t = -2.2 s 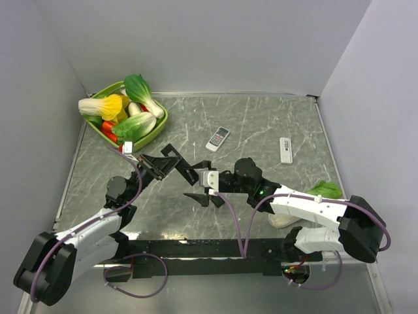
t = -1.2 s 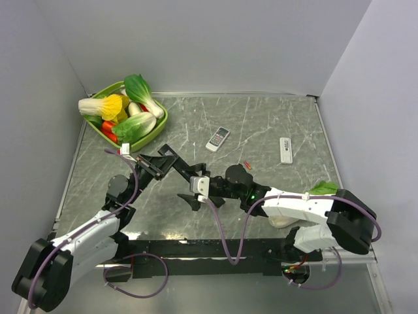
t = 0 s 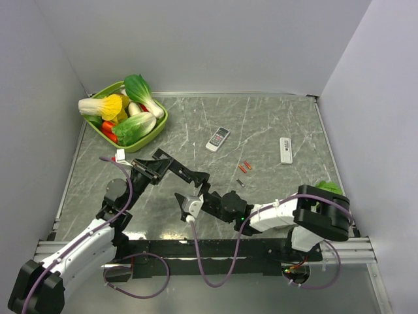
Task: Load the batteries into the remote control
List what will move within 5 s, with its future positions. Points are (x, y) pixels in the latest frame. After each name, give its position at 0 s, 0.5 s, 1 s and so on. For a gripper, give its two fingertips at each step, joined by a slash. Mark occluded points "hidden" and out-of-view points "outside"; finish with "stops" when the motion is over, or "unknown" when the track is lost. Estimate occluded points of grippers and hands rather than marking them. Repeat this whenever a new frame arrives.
black remote control: (176, 167) (174, 164) (176, 167) (181, 168) (183, 169) (184, 168) (183, 168) (181, 168) (179, 173) stops
robot's left gripper: (171, 159)/(172, 157) (171, 157)/(171, 156) (175, 159)/(175, 159) (181, 160)/(182, 160) (184, 161)/(184, 161) (186, 161)/(186, 162) (184, 159)/(184, 160) (182, 160)/(182, 161) (179, 167)/(180, 167) stops
robot's right gripper: (176, 192)/(184, 170) (184, 197)/(191, 173) (194, 181)/(204, 160) (192, 177)/(200, 164) (188, 178)/(194, 168) (187, 177)/(191, 171) (187, 177)/(189, 173) (191, 177)/(199, 164) (221, 166)/(238, 158) (238, 182)/(245, 181) (238, 184)/(245, 183)

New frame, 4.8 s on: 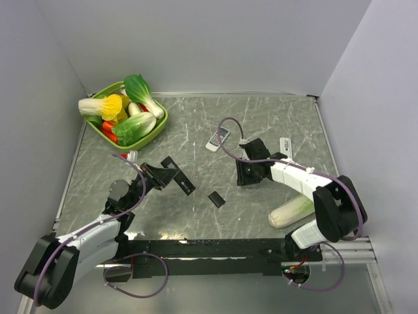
robot's right gripper: (238, 184)/(245, 183) (239, 185)/(245, 185) (240, 185)/(243, 185) (234, 184)/(234, 184) (207, 175)/(207, 175) (199, 184)/(199, 184) (198, 186)/(198, 186) (197, 187)/(197, 187) (198, 188)/(198, 188) (198, 187)/(199, 186) (196, 185)/(198, 183)

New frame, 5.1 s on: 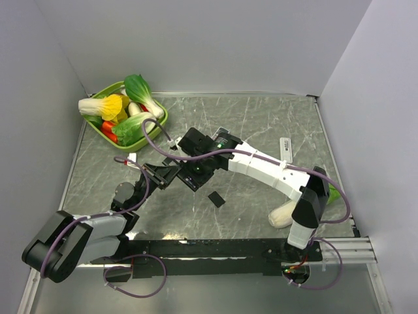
robot's right gripper: (196, 185)/(199, 182) (195, 185)/(199, 180) (191, 179)/(198, 172) (198, 179)/(206, 169) (203, 180)/(203, 179) (198, 181)/(198, 181) (198, 185)/(198, 185) (198, 185)/(198, 185) (197, 185)/(197, 185) (197, 185)/(197, 185) (198, 187)/(205, 176)

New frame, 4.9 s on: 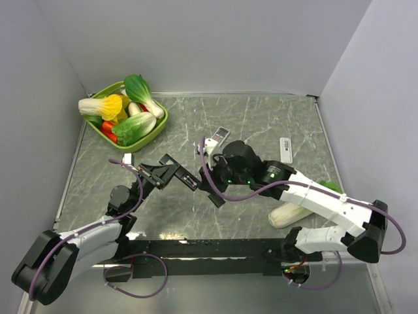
robot's right gripper: (199, 187)/(203, 180) (201, 189)/(212, 176) (197, 186)/(204, 176) (196, 185)/(202, 178) (197, 185)/(200, 180) (197, 189)/(203, 180) (197, 187)/(203, 177) stops

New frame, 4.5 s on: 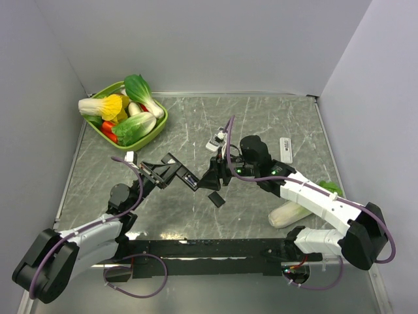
black remote control: (180, 172) (180, 172) (180, 172) (180, 172) (181, 172) (182, 172) (183, 172) (188, 174) stops
small dark battery: (190, 181) (190, 181) (190, 181) (190, 181) (191, 181) (191, 181) (192, 181) (196, 185) stops
robot's left gripper: (181, 164)/(180, 163) (181, 164)/(180, 163) (181, 164)/(180, 163) (181, 164)/(180, 163) (182, 165)/(181, 163) (184, 164)/(183, 163) (184, 164)/(184, 163) (188, 166)/(188, 165) stops
robot's right gripper: (197, 184)/(203, 176) (198, 183)/(203, 175) (196, 184)/(202, 176) (195, 184)/(200, 177) (194, 184)/(199, 177) (194, 185)/(197, 180) (195, 189)/(201, 177) (206, 187)/(208, 169) (203, 189)/(202, 179) (201, 193)/(199, 185) (200, 195)/(198, 188)

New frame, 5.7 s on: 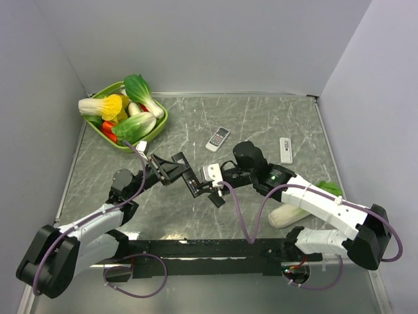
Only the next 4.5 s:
black remote control: (187, 175) (186, 174) (182, 172) (175, 173) (171, 177) (170, 179) (170, 179) (171, 179) stops
small dark battery: (194, 186) (192, 186) (189, 183) (183, 183) (179, 187) (178, 188) (178, 188) (179, 188) stops
robot's left gripper: (190, 167)/(189, 166) (188, 166)/(188, 165) (184, 165)/(185, 165) (173, 164)/(174, 163) (169, 170)/(171, 169) (169, 172)/(171, 171) (169, 172)/(171, 171) (170, 173)/(171, 172) stops
robot's right gripper: (197, 191)/(197, 188) (193, 189)/(193, 189) (192, 187)/(192, 185) (208, 174)/(220, 159) (215, 197)/(229, 189) (214, 205)/(225, 197) (216, 208)/(226, 200) (216, 208)/(225, 201) (216, 208)/(224, 202) (216, 203)/(224, 197)

